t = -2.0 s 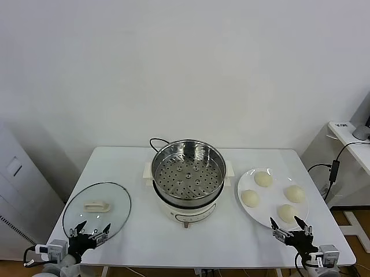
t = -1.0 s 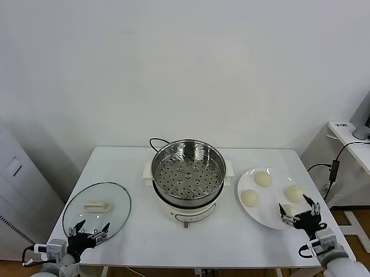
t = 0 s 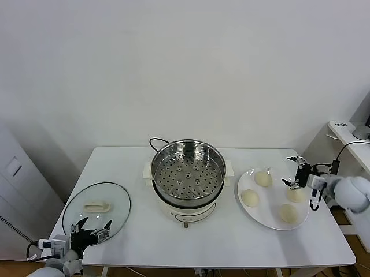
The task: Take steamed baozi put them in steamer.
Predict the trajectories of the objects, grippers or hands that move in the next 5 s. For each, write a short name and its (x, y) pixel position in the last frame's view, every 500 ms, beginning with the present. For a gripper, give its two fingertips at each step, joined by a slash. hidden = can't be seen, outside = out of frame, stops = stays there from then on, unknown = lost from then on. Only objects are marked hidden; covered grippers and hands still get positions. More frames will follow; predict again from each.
white baozi: (263, 179) (263, 179) (263, 179) (263, 179) (263, 178) (263, 176) (256, 155) (229, 140) (194, 138) (188, 152) (188, 159)
robot's right gripper: (286, 159)/(282, 179) (274, 161)/(276, 180) (264, 165)/(270, 184) (262, 170)/(268, 187) (263, 173)/(266, 185) (264, 173)/(267, 183) (256, 144)/(260, 155) (216, 127)/(225, 137) (187, 140)/(200, 146) (184, 154)/(197, 157) (184, 161)/(196, 163)

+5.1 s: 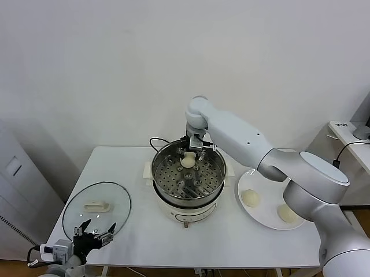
white baozi: (250, 198) (250, 198) (250, 198) (250, 198) (250, 198) (250, 198) (250, 198) (250, 197) (252, 187) (243, 159) (212, 147)
robot's right gripper: (184, 161)/(197, 163) (183, 154)/(203, 158) (202, 138)/(223, 147) (235, 145)/(250, 162) (245, 164)/(255, 182) (248, 181)/(256, 199) (249, 189)/(256, 206) (250, 194)/(254, 205) (255, 182)/(259, 192) (244, 150)/(247, 161) (207, 141)/(209, 152)

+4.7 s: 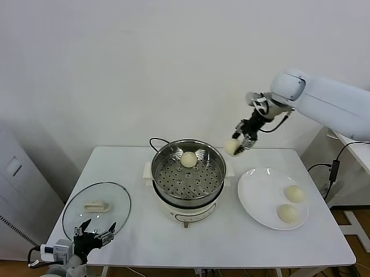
white baozi: (233, 147) (194, 147) (182, 159) (171, 170) stops
robot's right gripper: (228, 142)/(231, 153) (192, 146)/(193, 157) (177, 161)/(177, 172) (174, 168)/(174, 179) (178, 162)/(178, 180) (212, 144)/(215, 163) (260, 154)/(267, 173) (278, 175)/(287, 194) (284, 191)/(295, 211) (285, 200)/(296, 220) (286, 209)/(292, 221)

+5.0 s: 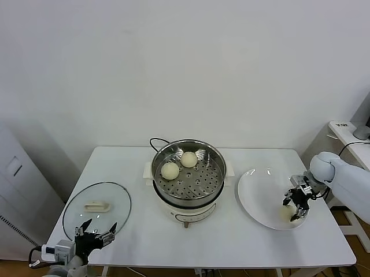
white baozi: (288, 213) (289, 209) (256, 168) (220, 154) (198, 170) (191, 184) (189, 190) stops
robot's right gripper: (286, 209)/(292, 221) (285, 203)/(291, 213) (255, 157)/(261, 167) (212, 149)/(221, 157) (189, 172)/(201, 176) (185, 190)/(197, 190) (182, 193)/(201, 192) (194, 157)/(216, 164) (242, 139)/(258, 154) (274, 154)/(287, 171) (287, 171)/(299, 188)

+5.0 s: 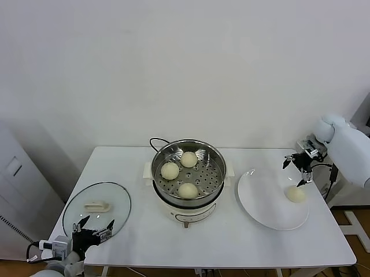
white baozi: (295, 194) (295, 194) (293, 188) (292, 181) (286, 171) (259, 151) (228, 150) (213, 158) (208, 169) (207, 175) (207, 175)
robot's right gripper: (287, 171)/(299, 188) (290, 181)/(301, 199) (294, 187)/(303, 204) (294, 189)/(298, 198) (287, 166)/(291, 175) (259, 149)/(262, 158) (228, 148)/(229, 158) (217, 157)/(216, 166) (213, 168)/(212, 178) (212, 165)/(209, 184) (217, 140)/(210, 157)

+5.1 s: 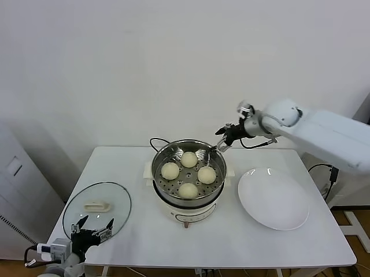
glass lid with cream handle: (97, 213) (97, 213) (97, 213) (97, 213) (97, 213) (97, 213) (97, 213) (96, 213) (94, 207) (90, 193) (92, 178)
robot's left gripper: (88, 218)/(112, 220) (85, 211)/(110, 213) (87, 202)/(111, 204) (76, 194)/(101, 202) (76, 195)/(92, 209) (85, 196)/(92, 209) (92, 195)/(95, 208) (94, 193)/(96, 202) (94, 195)/(94, 197) (89, 180)/(89, 181) (91, 159)/(92, 160)
robot's right gripper: (219, 136)/(210, 151) (241, 120)/(226, 130) (277, 136)/(258, 142) (295, 166)/(275, 168) (295, 179)/(275, 180) (294, 183)/(274, 183) (293, 185)/(273, 186) (292, 186)/(273, 187) (293, 186)/(273, 186) (294, 182)/(274, 183) (291, 180)/(272, 181)

